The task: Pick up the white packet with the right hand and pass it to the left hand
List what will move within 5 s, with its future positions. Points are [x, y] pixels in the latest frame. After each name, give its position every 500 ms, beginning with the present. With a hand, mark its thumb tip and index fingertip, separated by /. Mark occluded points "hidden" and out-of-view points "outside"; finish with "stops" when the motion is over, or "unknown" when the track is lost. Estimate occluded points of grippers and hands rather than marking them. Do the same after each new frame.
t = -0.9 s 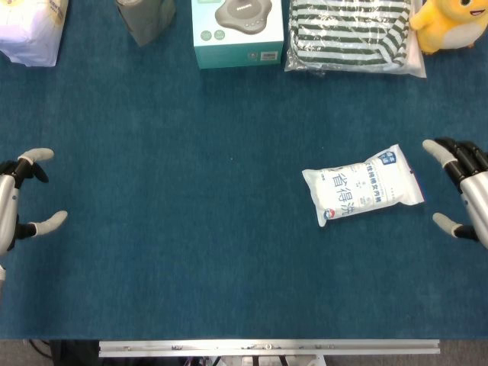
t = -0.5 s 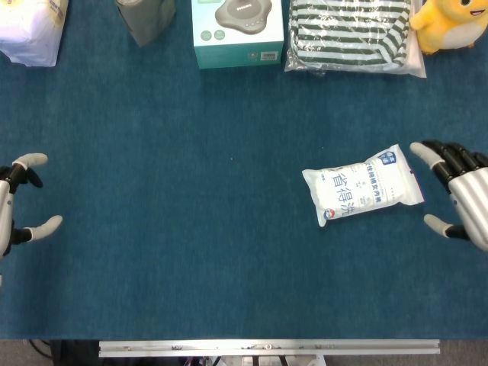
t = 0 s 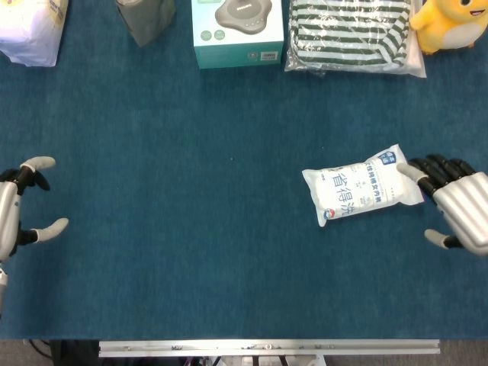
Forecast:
white packet: [363, 185] [363, 185] [363, 185] [363, 185] [364, 185] [363, 186] [355, 171] [334, 154] [318, 145] [311, 147] [310, 145]
left robot hand: [68, 220]/[55, 162] [70, 221]/[57, 163] [68, 222]/[56, 165] [70, 223]/[57, 165] [68, 225]/[55, 169] [71, 225]/[59, 168] [89, 219]/[80, 159] [154, 211]/[155, 150] [210, 208]/[213, 150] [245, 196]/[241, 144] [272, 187]/[256, 141]
right robot hand: [425, 233]/[397, 166] [419, 224]/[392, 161] [404, 217]/[376, 157] [386, 215]/[358, 157] [375, 211]/[347, 154] [370, 208]/[345, 151] [362, 194]/[339, 141] [344, 177]/[318, 122] [332, 169]/[302, 111] [325, 170]/[295, 112] [323, 168]/[292, 110]

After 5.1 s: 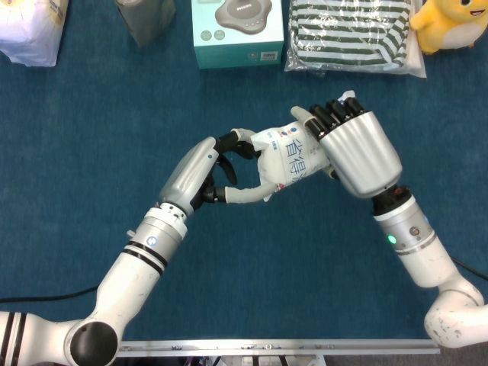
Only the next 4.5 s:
white packet: [310, 145] [308, 146] [308, 148] [307, 149] [307, 153] [300, 159] [297, 157] [285, 149] [258, 141] [212, 120]
left robot hand: [277, 185]/[259, 140] [277, 189]/[261, 144] [273, 185]/[250, 140] [280, 197]/[258, 143] [286, 205]/[267, 146] [282, 201]/[265, 140] [281, 188]/[256, 135] [266, 177]/[242, 130] [242, 170]/[218, 127] [195, 156]/[170, 115]
right robot hand: [323, 168]/[292, 110] [323, 169]/[291, 110] [321, 170]/[291, 112] [321, 171]/[290, 113] [319, 174]/[288, 116] [314, 181]/[283, 127] [311, 182]/[281, 130] [315, 178]/[279, 114] [332, 175]/[301, 109] [394, 192]/[374, 117]

